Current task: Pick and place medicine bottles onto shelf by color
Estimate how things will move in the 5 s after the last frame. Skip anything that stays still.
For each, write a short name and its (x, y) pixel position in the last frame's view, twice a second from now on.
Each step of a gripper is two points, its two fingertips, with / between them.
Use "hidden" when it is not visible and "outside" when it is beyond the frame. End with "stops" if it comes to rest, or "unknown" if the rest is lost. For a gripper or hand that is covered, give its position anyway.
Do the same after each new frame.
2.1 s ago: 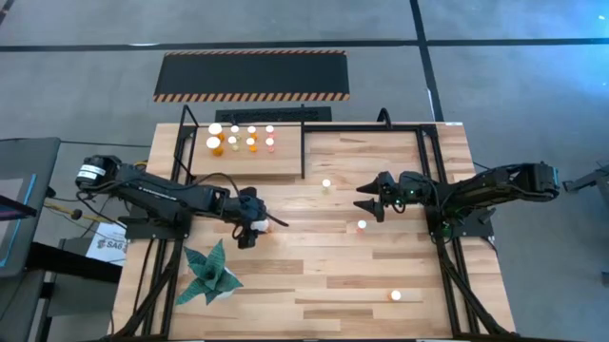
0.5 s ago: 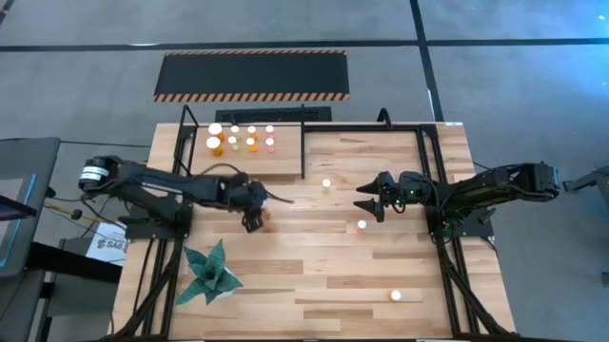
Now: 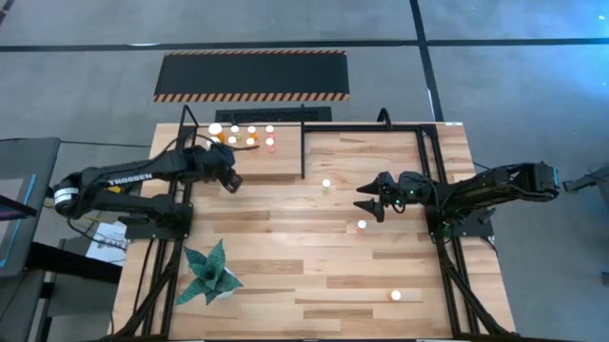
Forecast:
robot's left gripper: (225, 165)/(233, 172) (211, 160)/(222, 163) (209, 161)/(220, 162) (209, 164)/(220, 164) (208, 162)/(220, 162) (208, 161)/(221, 161) (205, 157)/(221, 157) (212, 141)/(227, 144) (267, 153)/(273, 166) (306, 177)/(308, 192) (328, 180)/(328, 194)

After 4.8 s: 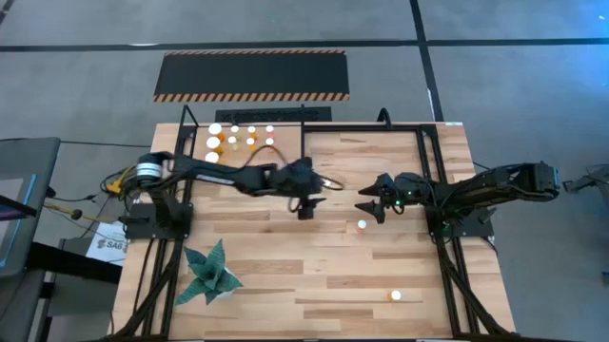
small green bottle: (326, 186) hidden hidden hidden hidden hidden hidden hidden hidden hidden (308, 190)
small green bottle: (236, 133) (236, 133) (236, 133) (236, 133) (236, 133) (236, 133) (236, 133) (236, 133) (236, 133) (234, 133) (223, 131)
small orange bottle: (252, 133) (252, 133) (252, 133) (252, 133) (252, 133) (252, 133) (252, 133) (252, 133) (252, 133) (249, 133) (233, 131)
small pink bottle: (270, 132) (270, 132) (270, 132) (270, 132) (270, 132) (270, 132) (270, 132) (270, 132) (270, 132) (266, 131) (249, 129)
robot's left gripper: (324, 183)/(325, 197) (331, 175)/(332, 189) (329, 175)/(328, 191) (331, 177)/(329, 193) (331, 174)/(329, 189) (328, 175)/(326, 190) (328, 180)/(326, 190) (328, 184)/(327, 190) (328, 188)/(327, 194) (314, 188)/(313, 194) (309, 182)/(308, 188)

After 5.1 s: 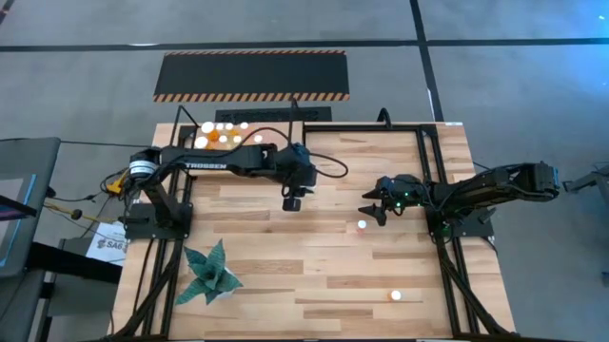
small green bottle: (308, 190) (313, 193) (316, 194) (317, 196) (319, 194) (321, 188) (287, 178) hidden hidden hidden hidden
robot's left gripper: (309, 183)/(309, 189) (314, 186)/(313, 192) (316, 189)/(316, 195) (318, 191)/(317, 197) (323, 192)/(322, 198) (324, 183)/(323, 190) (290, 171)/(290, 178) (248, 161)/(252, 168) (236, 161)/(241, 166) (234, 159)/(238, 165) (231, 160)/(236, 165)

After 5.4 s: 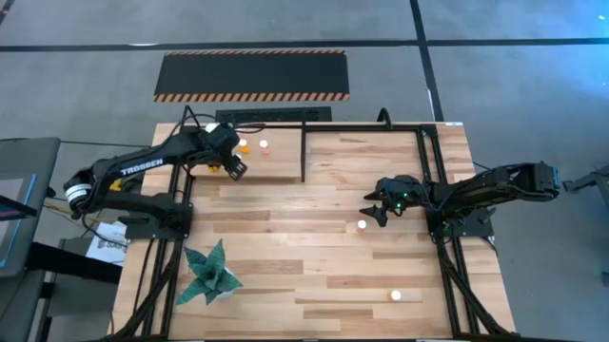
robot's left gripper: (228, 154)/(236, 161) (235, 152)/(244, 159) (235, 154)/(243, 161) (238, 156)/(243, 161) (234, 158)/(238, 162) (228, 158)/(233, 162) (227, 157)/(233, 162) (227, 145)/(237, 152) (238, 127)/(247, 134) (245, 129)/(253, 138) (254, 138)/(260, 147)

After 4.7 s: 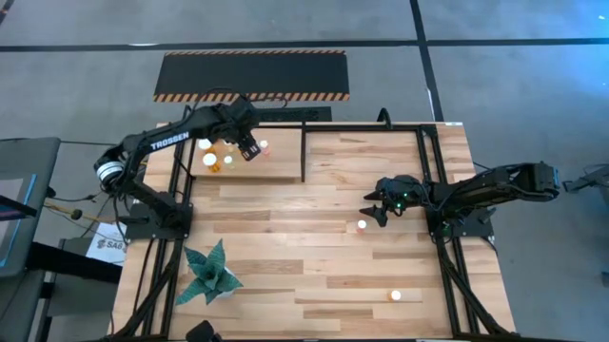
robot's left gripper: (243, 131)/(250, 141) (268, 137)/(273, 147) (291, 161)/(292, 173) (328, 204)/(324, 216) (335, 227)/(330, 240) (333, 229)/(329, 242) (334, 219)/(331, 232) (327, 200)/(326, 214) (315, 194)/(316, 207) (313, 187)/(315, 200) (313, 187)/(314, 200)
robot's right gripper: (358, 211)/(363, 198) (358, 211)/(363, 198) (358, 211)/(363, 198) (359, 211)/(363, 198) (358, 211)/(363, 198) (359, 204)/(364, 192) (349, 185)/(351, 173) (337, 176)/(336, 164) (360, 221)/(367, 215) (393, 271)/(411, 265) (392, 296)/(410, 287)

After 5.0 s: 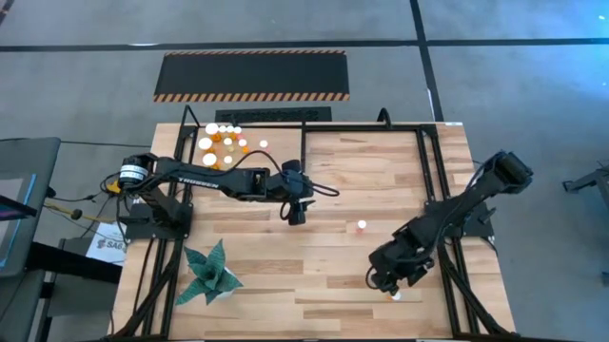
small orange bottle: (394, 295) (394, 295) (394, 295) hidden hidden hidden hidden hidden (304, 210) hidden hidden
robot's left gripper: (313, 187)/(314, 200) (309, 188)/(311, 201) (308, 189)/(309, 202) (306, 190)/(307, 203) (305, 189)/(306, 202) (298, 187)/(299, 200) (268, 171)/(272, 184) (251, 169)/(256, 182) (241, 177)/(248, 188) stops
robot's right gripper: (392, 296)/(410, 287) (389, 299)/(405, 289) (389, 299)/(404, 289) (388, 308)/(402, 297) (388, 310)/(398, 301) (387, 305)/(392, 301) (361, 275)/(365, 271) (325, 228)/(328, 224) (304, 212)/(306, 206) (298, 212)/(301, 206) (307, 209)/(310, 203)

